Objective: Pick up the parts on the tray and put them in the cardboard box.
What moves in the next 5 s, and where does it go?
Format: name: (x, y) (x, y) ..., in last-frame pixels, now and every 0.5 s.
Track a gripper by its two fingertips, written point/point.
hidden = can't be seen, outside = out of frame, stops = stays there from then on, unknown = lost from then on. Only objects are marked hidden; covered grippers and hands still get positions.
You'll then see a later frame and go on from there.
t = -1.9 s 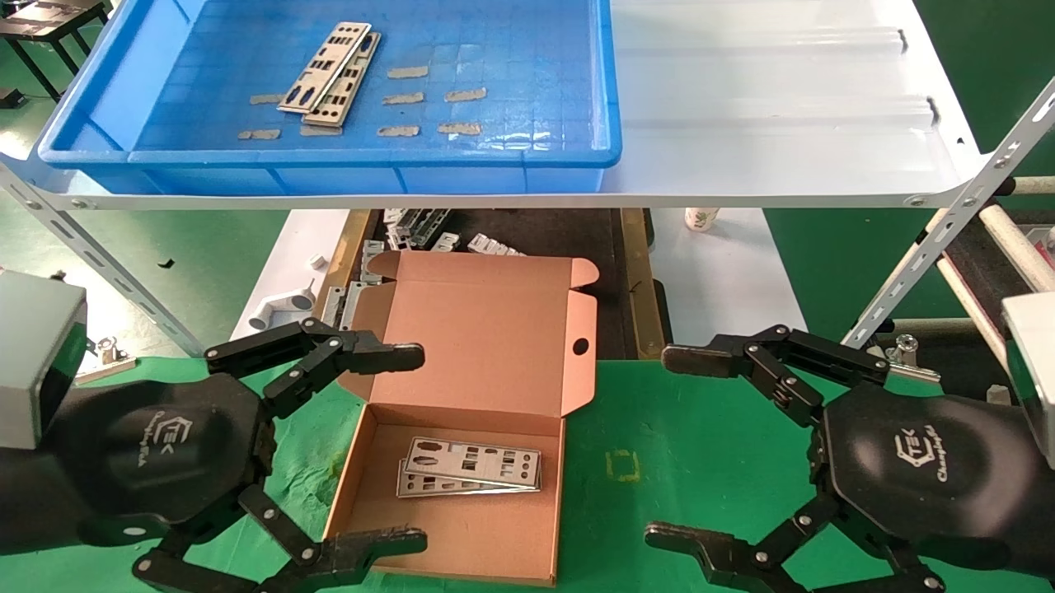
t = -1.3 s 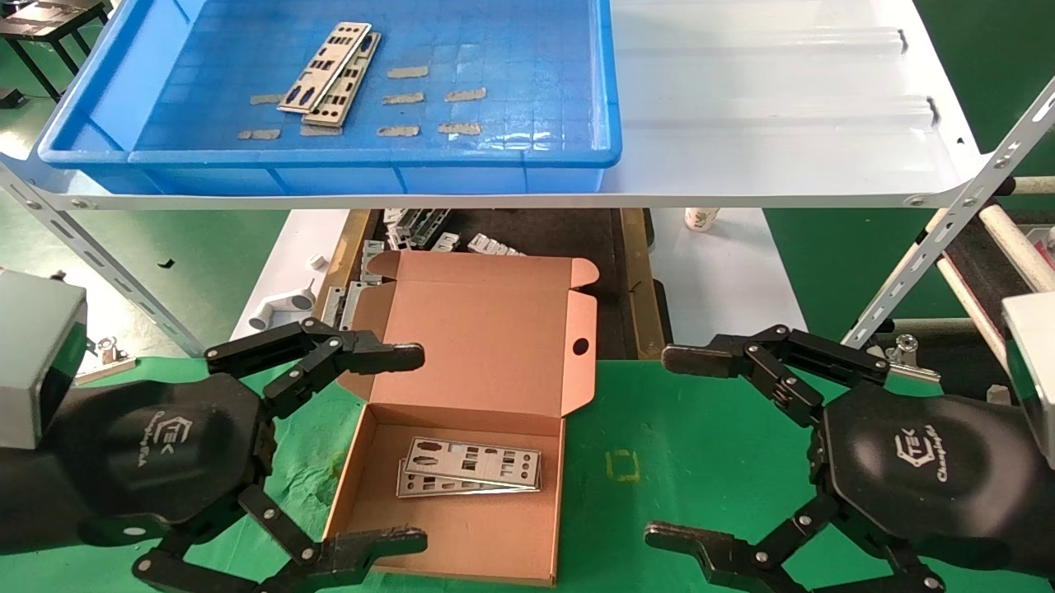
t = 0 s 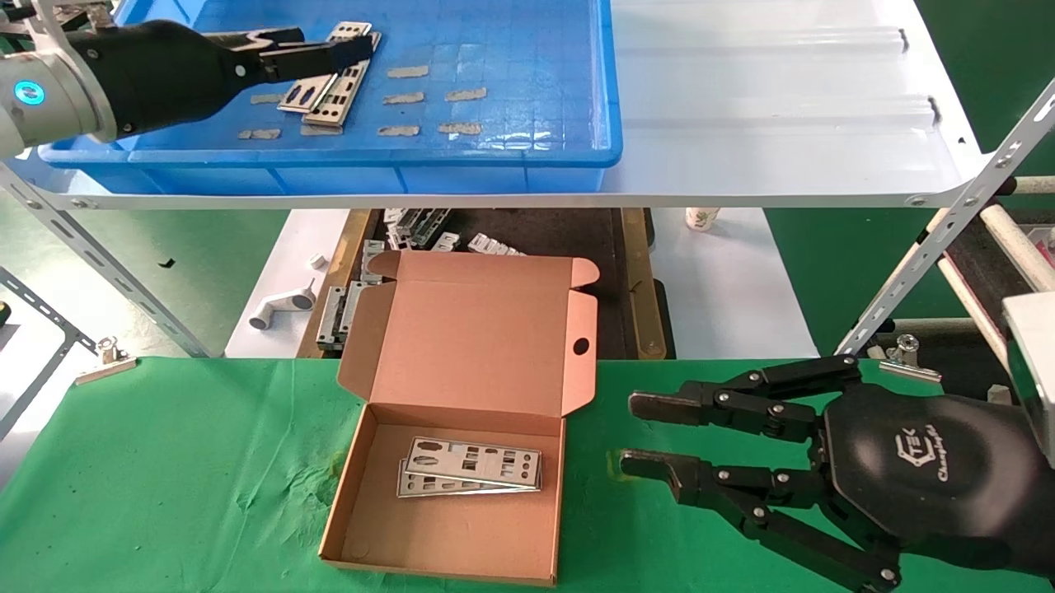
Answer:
silver metal I/O shield plate: (325, 68) (325, 68) (325, 68) (324, 66) (323, 64) (323, 55) (323, 46) (332, 62) (338, 77) stops
left gripper: (303, 35)/(373, 48) (293, 54)/(364, 68) (293, 61)/(359, 76) (304, 60)/(347, 72) (315, 59)/(335, 68) (312, 43)/(327, 50) (308, 28)/(319, 33) (302, 8)/(311, 13) (314, 18)/(325, 24) (313, 33)/(338, 41) (320, 56)/(374, 69)
right gripper: (630, 404)/(622, 461) (626, 423)/(625, 440) (626, 425)/(625, 438) (626, 425)/(625, 438) (626, 425)/(625, 438) (626, 425)/(625, 438) (626, 425)/(625, 438) (626, 425)/(625, 438) (626, 425)/(625, 438) (626, 422)/(623, 441) (630, 402)/(620, 464)

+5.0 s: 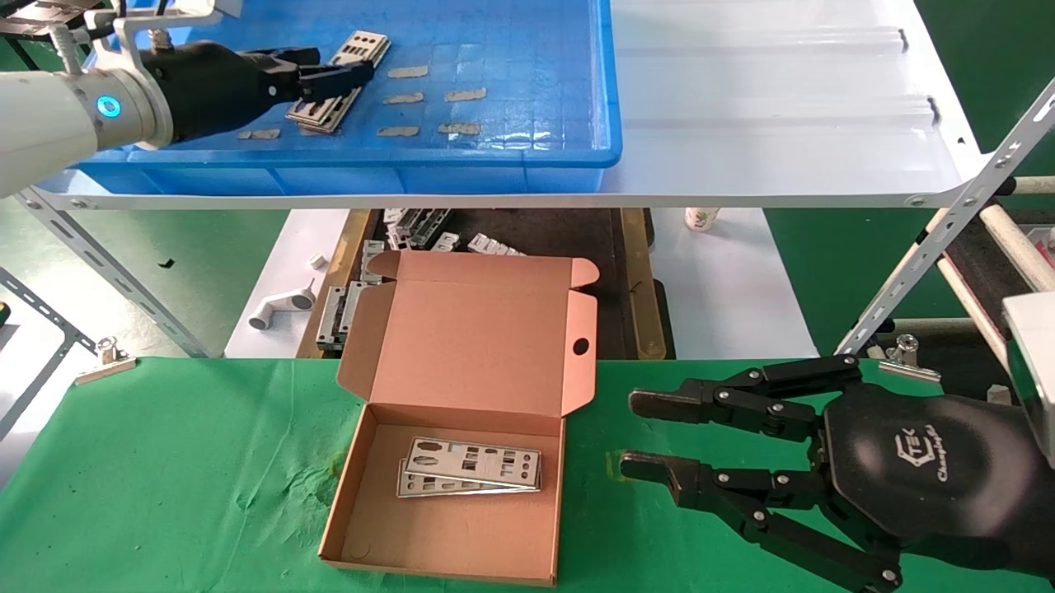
silver metal I/O shield plate: (338, 77) (338, 77) (338, 77) (342, 79) (341, 77) (341, 23) (430, 109) (453, 420) (463, 469) (470, 466) (471, 464)
silver metal I/O shield plate: (473, 463) (473, 463) (473, 463) (473, 463) (473, 463) (473, 463) (473, 463) (473, 463) (473, 463) (467, 488) (467, 493)
left gripper: (320, 56)/(374, 69) (303, 58)/(376, 74) (312, 59)/(377, 76) (326, 63)/(370, 76) (328, 64)/(366, 74) (335, 2)/(379, 12) (425, 79)/(438, 143) (471, 392)/(455, 450) (479, 445)/(469, 495) (483, 443)/(476, 489) (478, 415)/(470, 484)
right gripper: (630, 402)/(620, 464) (626, 417)/(622, 446) (626, 425)/(625, 438) stops

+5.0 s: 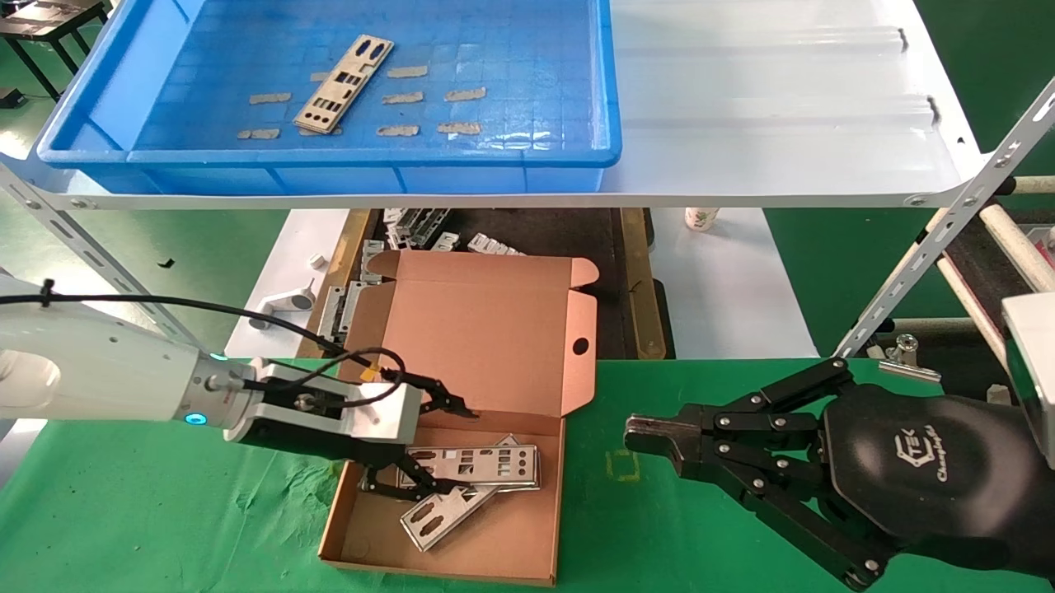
left gripper: (478, 415)/(470, 484) (481, 379)/(478, 478) (483, 352)/(493, 463) (460, 349)/(469, 484) (437, 345)/(445, 505) (425, 354)/(429, 538) stops
right gripper: (626, 425)/(625, 438) (626, 423)/(625, 441) (631, 399)/(620, 469) (646, 380)/(631, 499) (660, 361)/(642, 528) stops

